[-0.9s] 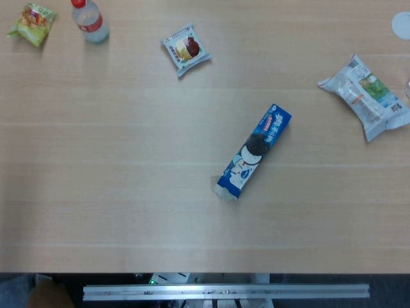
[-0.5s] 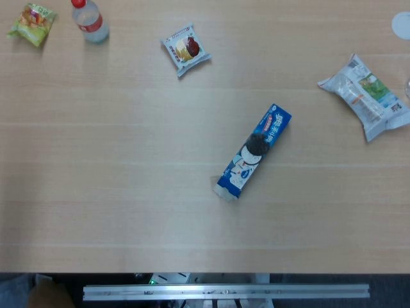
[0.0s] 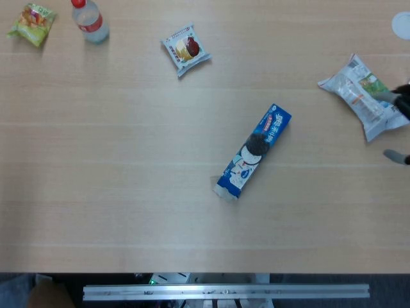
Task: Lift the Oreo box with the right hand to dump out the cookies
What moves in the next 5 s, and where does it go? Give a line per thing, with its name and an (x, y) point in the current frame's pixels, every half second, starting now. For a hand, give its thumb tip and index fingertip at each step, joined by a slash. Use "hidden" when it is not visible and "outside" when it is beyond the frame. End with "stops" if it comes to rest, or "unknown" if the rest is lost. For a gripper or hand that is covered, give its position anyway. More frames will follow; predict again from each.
blue Oreo box: (253, 151) (253, 151) (253, 151) (253, 151) (254, 151) (268, 133) (297, 111) (317, 90) (315, 77) (306, 87) (304, 140)
dark blue cookie packet: hidden hidden hidden hidden hidden hidden (272, 157) (267, 162) (261, 162) stops
dark blue cookie packet: hidden hidden hidden hidden hidden hidden hidden (279, 130) (272, 123) (269, 117) (269, 116)
five-fingered robot hand: (385, 153)/(373, 96) (320, 146)/(281, 102) (300, 145)/(259, 107) (282, 143)/(242, 112) (275, 139)/(247, 118) (292, 120)/(268, 101) (320, 98)/(295, 75) (343, 77)/(318, 53) (343, 70)/(321, 42) (339, 80)/(316, 51) (338, 126)/(312, 101)

